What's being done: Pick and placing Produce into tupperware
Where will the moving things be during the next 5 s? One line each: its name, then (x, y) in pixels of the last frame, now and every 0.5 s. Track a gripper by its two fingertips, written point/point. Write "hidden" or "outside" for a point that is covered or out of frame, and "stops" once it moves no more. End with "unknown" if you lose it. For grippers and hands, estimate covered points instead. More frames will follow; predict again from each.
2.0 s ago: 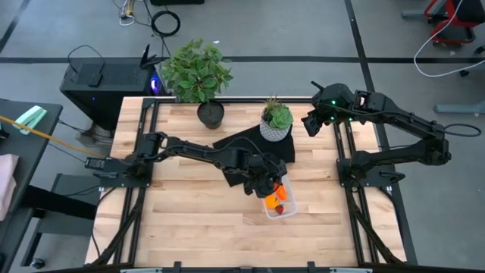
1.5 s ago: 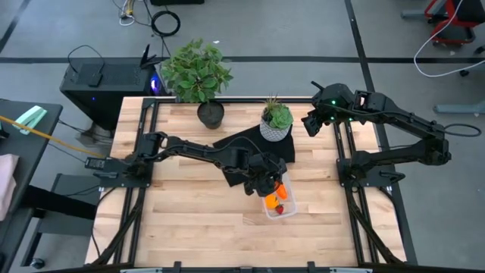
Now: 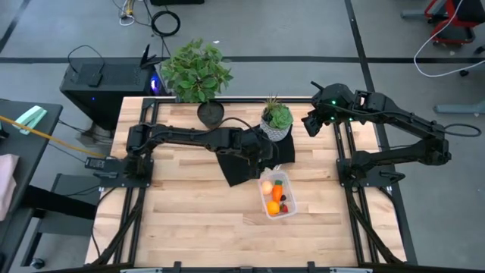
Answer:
robot's left gripper: (268, 152)/(267, 163) (262, 151)/(263, 162) (272, 149)/(274, 159) (252, 125)/(253, 131) (219, 121)/(221, 126) (206, 120)/(208, 126) (207, 122)/(209, 128) stops
robot's right gripper: (301, 120)/(307, 115) (301, 120)/(307, 115) (301, 121)/(307, 115) (298, 122)/(303, 116) (262, 144)/(265, 137) (251, 161)/(253, 152) (250, 163)/(251, 150) (253, 168)/(253, 153) stops

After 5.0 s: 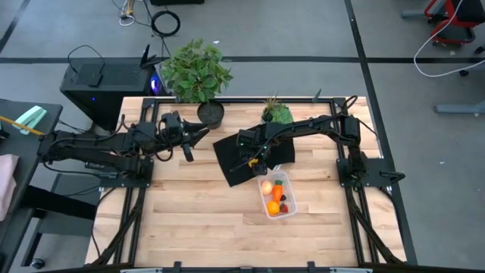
yellow bell pepper: (256, 161) (255, 161) (255, 158) (264, 175) (269, 186) hidden hidden hidden hidden hidden (282, 197)
robot's right gripper: (254, 169)/(253, 157) (254, 168)/(254, 158) (253, 164)/(253, 153) (262, 172)/(262, 161) (275, 198)/(271, 186) (278, 194)/(269, 184) (279, 200)/(270, 191) (280, 202)/(271, 192) (280, 202)/(271, 193) (283, 203)/(274, 191) (280, 191)/(273, 178)

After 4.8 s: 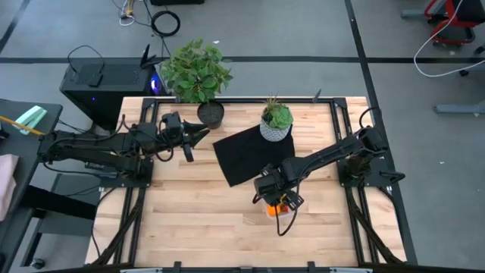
robot's right gripper: (283, 199)/(273, 187) (277, 171)/(277, 164) (285, 114)/(285, 114) (326, 114)/(326, 114) (350, 121)/(350, 121) (327, 117)/(327, 117) (318, 113)/(318, 113) (321, 112)/(321, 112) (312, 120)/(312, 120) (305, 130)/(305, 130) (306, 142)/(306, 142)

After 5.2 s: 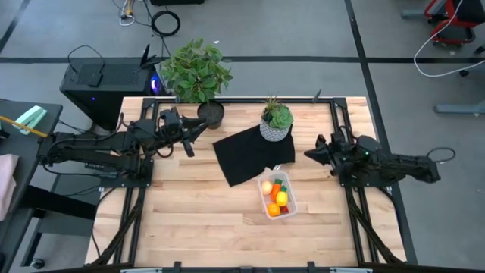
robot's left gripper: (206, 119)/(208, 124) (206, 119)/(208, 124) (206, 119)/(208, 123) (180, 118)/(179, 121) (135, 113)/(135, 114) (98, 111)/(98, 111) (75, 124)/(75, 124) (91, 132)/(91, 132) (133, 125)/(133, 125) (176, 136)/(176, 136) (187, 147)/(187, 147)

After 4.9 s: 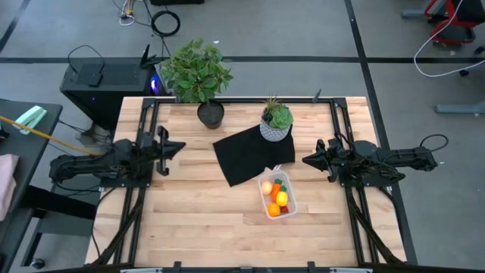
robot's left gripper: (185, 143)/(185, 143) (191, 156)/(191, 156) (192, 162)/(192, 162) (193, 161)/(193, 162) stops

